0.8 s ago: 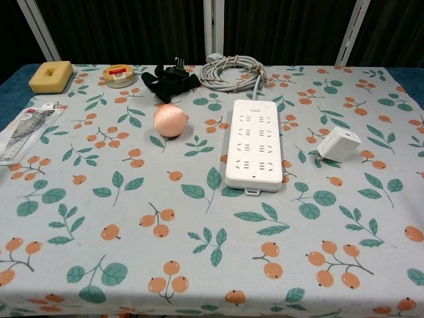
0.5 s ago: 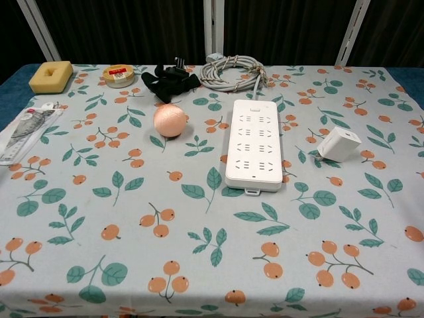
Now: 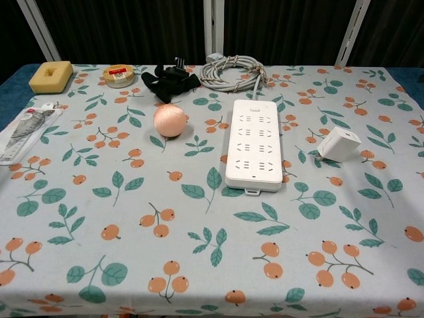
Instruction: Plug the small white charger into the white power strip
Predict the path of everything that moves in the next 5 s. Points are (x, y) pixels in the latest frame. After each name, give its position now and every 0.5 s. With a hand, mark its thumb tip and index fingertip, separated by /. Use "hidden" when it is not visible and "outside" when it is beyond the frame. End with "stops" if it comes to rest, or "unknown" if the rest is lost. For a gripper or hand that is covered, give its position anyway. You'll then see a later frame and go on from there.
small white charger: (339, 144) (339, 144) (339, 144) (326, 110) (299, 92) (271, 98) (270, 102) (271, 103) (268, 107) (270, 108) (272, 110)
right robot hand: outside (361, 150)/(347, 126) (348, 146)/(343, 130) (334, 111)/(331, 93) (305, 92)/(305, 75) (275, 97)/(276, 82) (274, 100)/(276, 85) (274, 102)/(276, 87) (269, 106)/(270, 91) (271, 109)/(273, 93) (274, 109)/(275, 93)

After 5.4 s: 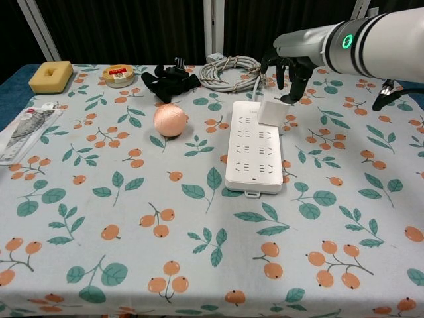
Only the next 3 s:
right robot hand: (282, 99)/(280, 88) (269, 53)/(272, 58) (248, 37)/(255, 45) (237, 52)/(242, 63) (233, 53)/(239, 68) (229, 54)/(236, 71) (236, 37)/(242, 53)

